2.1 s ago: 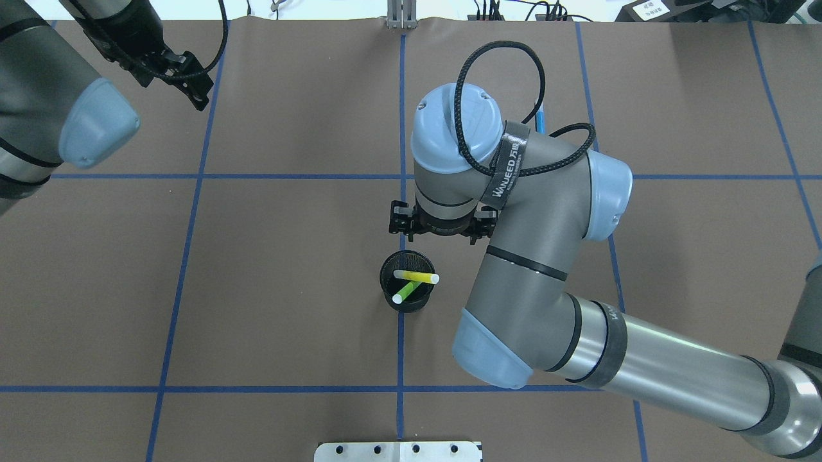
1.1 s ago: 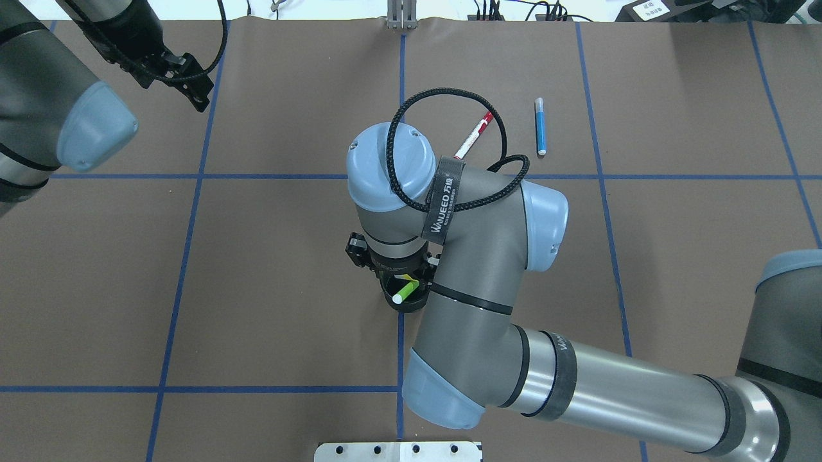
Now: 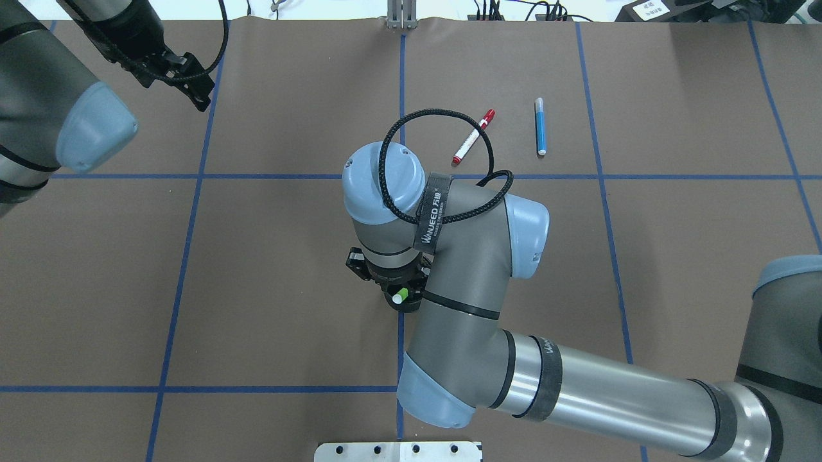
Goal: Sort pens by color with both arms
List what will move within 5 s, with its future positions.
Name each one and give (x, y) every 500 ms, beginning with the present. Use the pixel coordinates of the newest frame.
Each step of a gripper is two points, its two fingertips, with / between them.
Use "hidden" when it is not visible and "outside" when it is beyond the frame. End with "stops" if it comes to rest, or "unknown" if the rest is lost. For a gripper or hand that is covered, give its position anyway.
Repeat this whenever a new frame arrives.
green marker: (407, 291) (407, 291) (404, 286) (413, 261) (420, 210) (432, 157) hidden hidden hidden (433, 127) (433, 127)
robot's left gripper: (154, 84)/(205, 106) (157, 84)/(209, 105) (158, 84)/(209, 105) (159, 84)/(211, 105) (162, 84)/(214, 104) (164, 84)/(216, 104) (168, 88)/(221, 107) (177, 93)/(228, 112) (179, 97)/(230, 116) stops
robot's right gripper: (387, 286)/(411, 291) (389, 290)/(408, 295) (393, 288)/(402, 291) (405, 263)/(416, 266) (413, 208)/(424, 211) (427, 156)/(438, 159) (409, 121)/(419, 123) (402, 102)/(411, 104) (425, 112)/(434, 112) (420, 112)/(441, 113) (414, 95)/(460, 97)

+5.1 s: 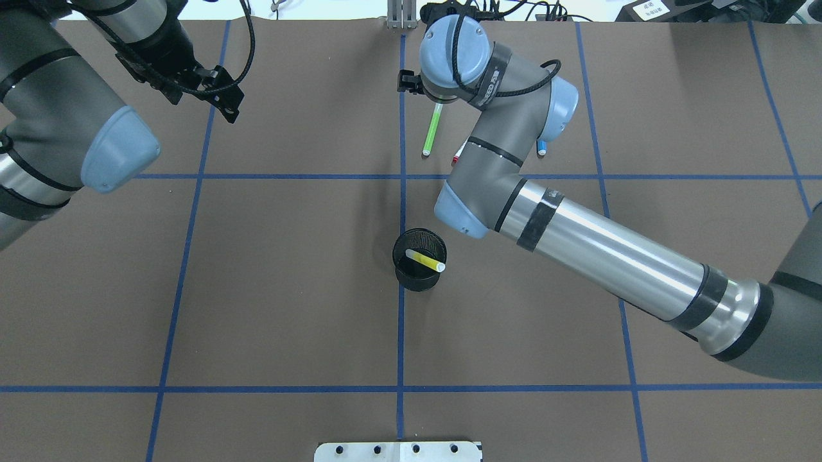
robot's left gripper: (182, 101)/(233, 118) (200, 122)/(258, 121) (258, 168)/(315, 151) (335, 216)/(388, 193) (388, 248)/(436, 221) (408, 255)/(449, 229) (427, 256)/(454, 239) (435, 257)/(454, 245) stops
robot's right gripper: (417, 89)/(464, 92) (453, 61)/(502, 63) (534, 39)/(584, 39) (621, 41)/(670, 36) (693, 43)/(743, 33) (708, 45)/(758, 34) (709, 47)/(759, 36) (708, 48)/(759, 38) (708, 51)/(759, 41) stops

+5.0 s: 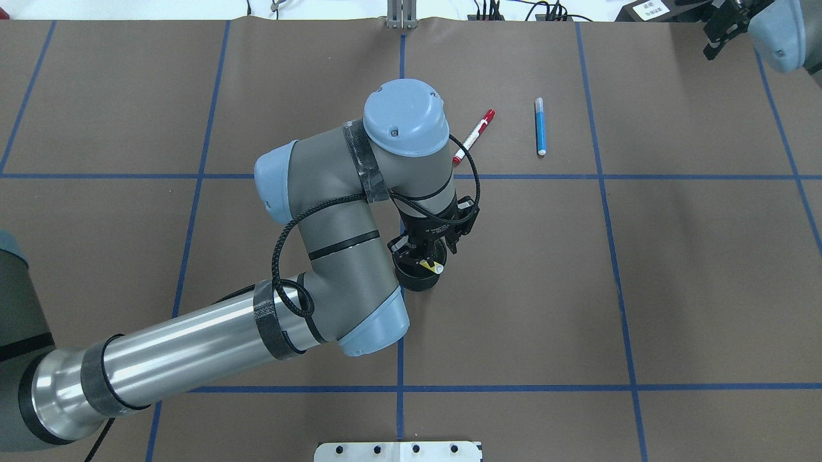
yellow marker: (425, 261) (425, 261) (425, 261) (425, 261) (425, 261) (426, 261) (423, 261) (416, 257) (403, 216) (401, 133) (402, 91)
robot's left gripper: (431, 261)/(451, 249) (427, 262)/(448, 250) (425, 267)/(446, 256) (428, 277)/(449, 266) (433, 275)/(443, 269) (433, 273)/(443, 269) (429, 277)/(439, 272) (421, 276)/(433, 272) (405, 226)/(418, 222) (390, 165)/(403, 164) (386, 115)/(396, 116)

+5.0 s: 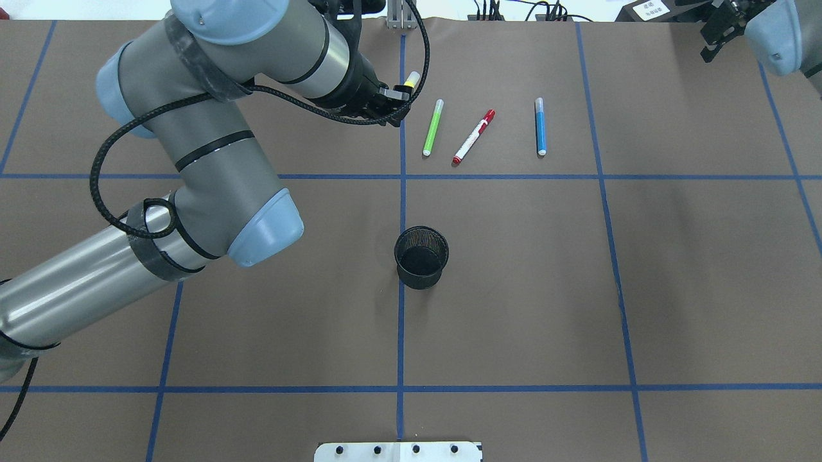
yellow marker: (403, 95) (397, 70) (399, 77) (403, 103) (403, 122) stops
robot's left gripper: (387, 119)/(397, 120) (374, 86)/(384, 88) (386, 95)/(394, 97) (390, 117)/(398, 120) (377, 116)/(414, 132) (371, 109)/(412, 124) (296, 87)/(337, 99) (173, 53)/(214, 67) (23, 60)/(69, 78) outside outside
robot's right gripper: (707, 58)/(757, 48) (705, 60)/(756, 50) (701, 63)/(752, 53) (699, 66)/(749, 56) (698, 66)/(748, 56) (698, 67)/(748, 57) (729, 60)/(778, 49) (808, 74)/outside outside outside outside

